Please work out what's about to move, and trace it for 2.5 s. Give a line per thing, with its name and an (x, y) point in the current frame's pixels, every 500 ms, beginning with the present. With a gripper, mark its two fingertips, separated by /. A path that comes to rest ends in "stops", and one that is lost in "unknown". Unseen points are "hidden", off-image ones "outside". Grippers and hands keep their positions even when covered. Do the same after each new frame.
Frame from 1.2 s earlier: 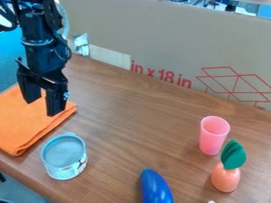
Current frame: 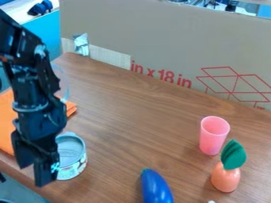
tin can: (64, 156) (73, 153) (85, 145) (103, 131) (121, 116) (135, 105)
black robot gripper: (26, 166)/(44, 184) (37, 164)/(54, 184) (52, 156)/(67, 176) (72, 140)/(86, 157) (92, 123)/(105, 138) (108, 109)/(121, 122)

